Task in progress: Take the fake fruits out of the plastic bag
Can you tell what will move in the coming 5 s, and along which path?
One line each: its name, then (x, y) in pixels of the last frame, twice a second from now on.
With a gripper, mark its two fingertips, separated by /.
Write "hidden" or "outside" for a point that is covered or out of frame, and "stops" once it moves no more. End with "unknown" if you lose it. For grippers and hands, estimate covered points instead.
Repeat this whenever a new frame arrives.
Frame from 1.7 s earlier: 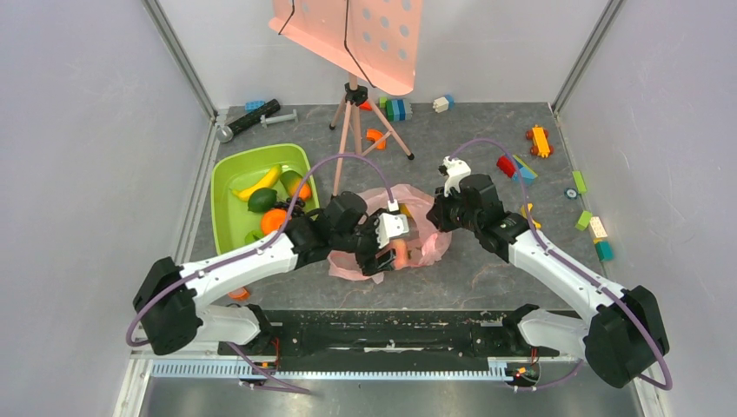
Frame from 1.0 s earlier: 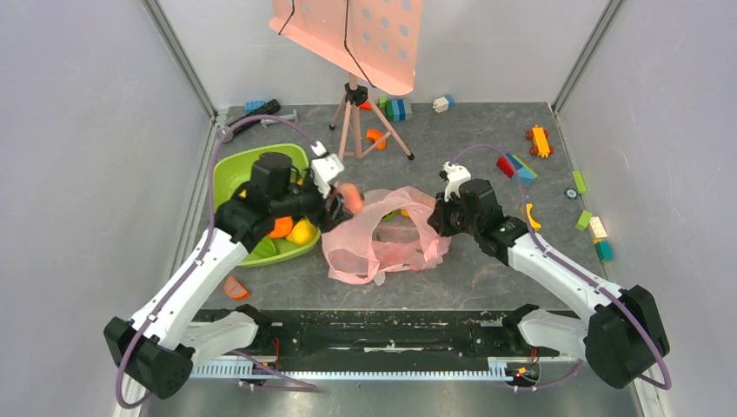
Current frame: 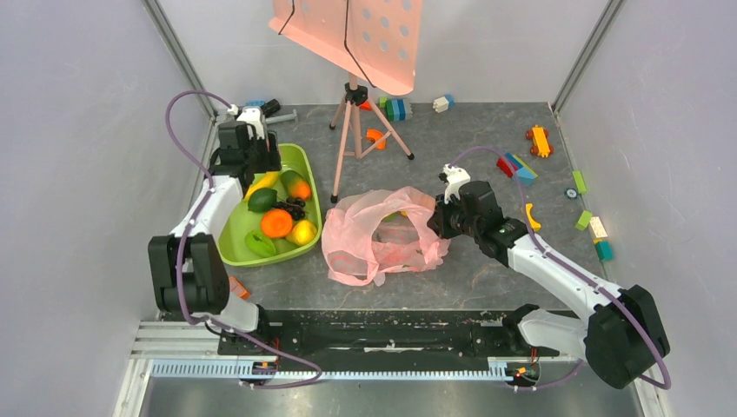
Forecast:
pink plastic bag: (385, 235) (385, 235) (385, 235) (385, 235) (385, 235) (387, 233) (389, 231) (390, 228) (392, 224) (394, 221) (396, 217)
small green fake watermelon: (391, 217) (391, 217) (391, 217) (391, 217) (391, 215) (391, 213) hidden (396, 206) (396, 202) hidden hidden
robot's left gripper: (255, 159)/(278, 158) (254, 167)/(277, 165) (253, 170)/(277, 168) (252, 171)/(279, 169) (280, 141)/(312, 145) (361, 207)/(380, 231) (394, 233)/(408, 258) (388, 206)/(405, 225) (381, 194)/(401, 211) (377, 184)/(399, 202) (383, 180)/(405, 198)
robot's right gripper: (428, 223)/(429, 223) (427, 223)/(428, 222) (426, 224)/(428, 223) (426, 224)/(427, 223) (427, 223)/(428, 222) (420, 212)/(421, 212) stops

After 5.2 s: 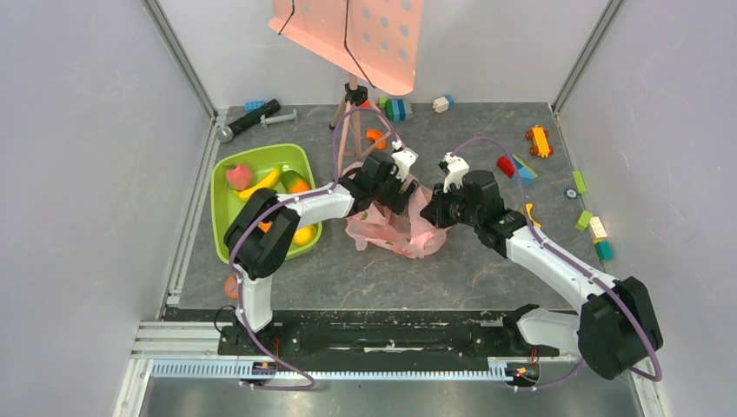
pink plastic bag: (396, 214) (396, 216) (395, 217) (393, 220) (392, 233) (386, 252) (386, 257) (386, 257) (386, 257) (386, 256) (386, 250)
small green fake watermelon: hidden hidden (397, 214) (385, 206) (337, 172) (273, 158) (234, 172) (234, 184) (236, 196) (237, 205) (235, 205)
robot's left gripper: (385, 184)/(406, 201) (388, 187)/(406, 201) (384, 192)/(402, 208) (372, 204)/(388, 222) (319, 171)/(341, 183) (255, 165)/(280, 163) (220, 190)/(244, 179) (220, 205)/(244, 196) (220, 213)/(248, 203) (217, 196)/(248, 185) (297, 176)/(327, 184)
robot's right gripper: (421, 213)/(422, 212) (421, 213)/(422, 213) (422, 214)/(423, 214) (424, 220)/(424, 220) (422, 241)/(422, 241) (411, 271)/(411, 270) (409, 275)/(410, 274) (409, 275)/(410, 275) (408, 275)/(409, 275) (409, 274)/(409, 274) (398, 259)/(399, 258)

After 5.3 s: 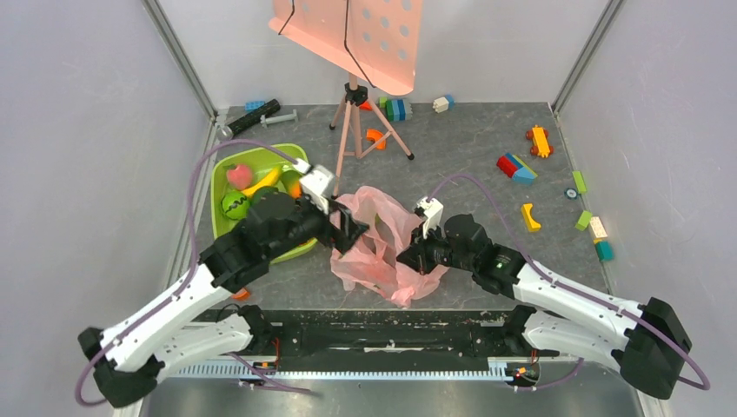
pink plastic bag: (386, 247) (386, 248) (386, 247) (385, 248) (384, 248) (379, 243) (377, 240) (377, 235) (381, 232) stops
light green fake fruit: (378, 222) hidden hidden hidden hidden hidden (371, 211) stops
robot's left gripper: (344, 206)/(369, 225) (373, 234)/(396, 252) (382, 240)/(400, 252) (390, 240)/(406, 249) (374, 221)/(392, 229) (357, 205)/(376, 211) (350, 198)/(370, 204) (358, 194)/(375, 201) (369, 237)/(381, 247) (347, 259)/(360, 264) (351, 249)/(365, 254)
robot's right gripper: (397, 258)/(397, 257) (399, 253)/(399, 253) (404, 253)/(404, 253) (402, 255)/(402, 255) (400, 255)/(400, 255) (399, 256)/(399, 256) (397, 257)/(401, 255) (406, 247)/(406, 247) (403, 241)/(403, 241) stops

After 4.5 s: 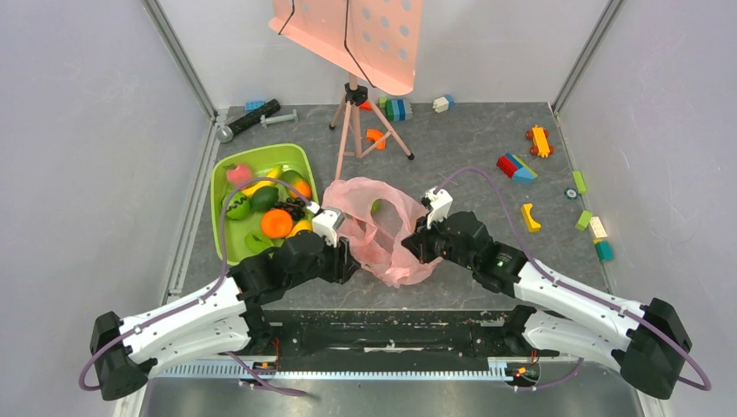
robot's left gripper: (346, 258)/(359, 264) (351, 249)/(365, 254) (351, 229)/(368, 237) (355, 213)/(373, 222) (364, 202)/(381, 211) (372, 203)/(388, 212) (380, 202)/(393, 210) (387, 212)/(397, 220) (393, 214)/(403, 221) (392, 211)/(406, 220) (383, 209)/(403, 220)
robot's right gripper: (402, 241)/(402, 241) (402, 241)/(403, 241) (401, 242)/(401, 242) (401, 243)/(401, 243) (401, 243)/(401, 243) (401, 243)/(405, 240) (398, 213)/(419, 202) (428, 187)/(449, 185) (417, 169)/(433, 169) (396, 162)/(407, 162) (379, 172)/(390, 172)

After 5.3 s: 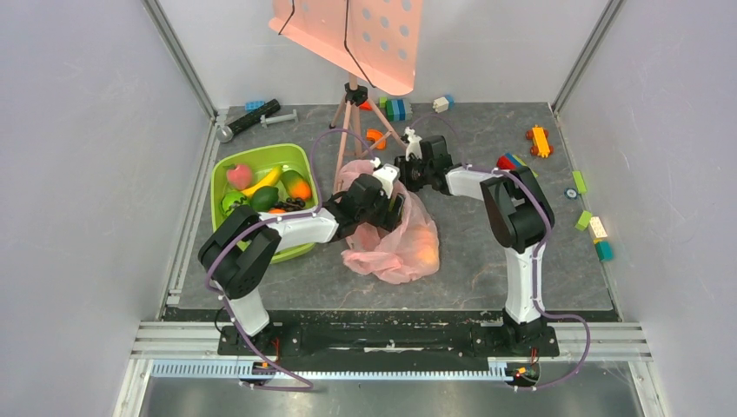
pink plastic bag: (390, 226) (386, 234) (384, 242) (379, 249) (376, 254) (375, 256) (374, 258) (370, 254) stops
light green fake fruit: (391, 207) (396, 214) hidden (374, 244) (368, 243) (356, 241) (346, 236) (341, 210) (328, 183) (279, 164) (278, 176)
yellow-orange fake fruit: (425, 250) (417, 268) (409, 280) (405, 287) stops
robot's left gripper: (377, 206)/(400, 217) (382, 213)/(406, 226) (391, 219)/(414, 234) (390, 230)/(408, 242) (382, 220)/(400, 234) (368, 218)/(385, 236) (362, 229)/(372, 249) (373, 204)/(380, 222) (328, 165)/(346, 170) (271, 164)/(295, 159) (265, 162)/(288, 156)
robot's right gripper: (386, 189)/(392, 188) (394, 202)/(401, 202) (391, 215)/(396, 217) (391, 218)/(396, 219) (402, 210)/(408, 211) (406, 206)/(412, 206) (409, 202)/(417, 202) (413, 200)/(427, 199) (423, 187)/(442, 183) (427, 201)/(447, 196) (429, 212)/(450, 207)

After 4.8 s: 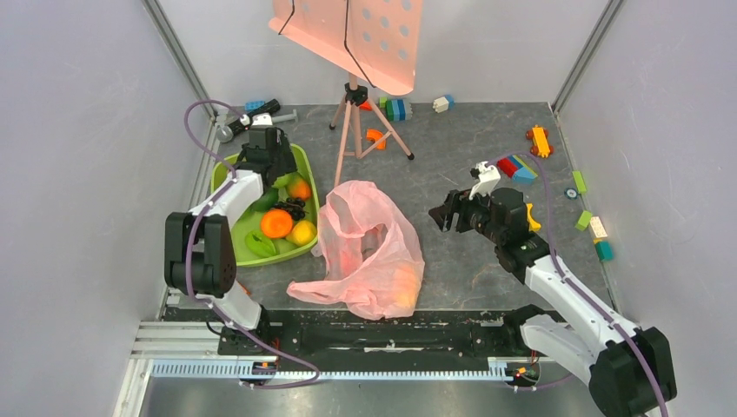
pink plastic bag: (366, 251) (366, 251) (366, 251) (366, 251) (366, 251) (368, 235) (383, 233) (386, 255) (382, 263) stops
yellow-orange fake fruit: (404, 289) (404, 289) (404, 289) (404, 289) (404, 289) (405, 252) (413, 231) (411, 242) (405, 244) hidden (405, 243)
robot's left gripper: (267, 169)/(289, 163) (262, 165)/(289, 158) (255, 152)/(285, 143) (262, 164)/(292, 156) (267, 175)/(296, 171) (275, 183)/(303, 181) (267, 177)/(296, 177) (267, 181)/(296, 180) (272, 181)/(301, 181) (281, 178)/(307, 184) (322, 200)/(341, 217)
robot's right gripper: (430, 211)/(450, 205) (431, 216)/(451, 210) (421, 219)/(445, 209) (386, 223)/(412, 213) (384, 219)/(389, 217) (389, 190)/(389, 190) (399, 180)/(399, 180) (384, 219)/(379, 203) (386, 228)/(392, 198) (383, 234)/(409, 219) (407, 235)/(412, 233)

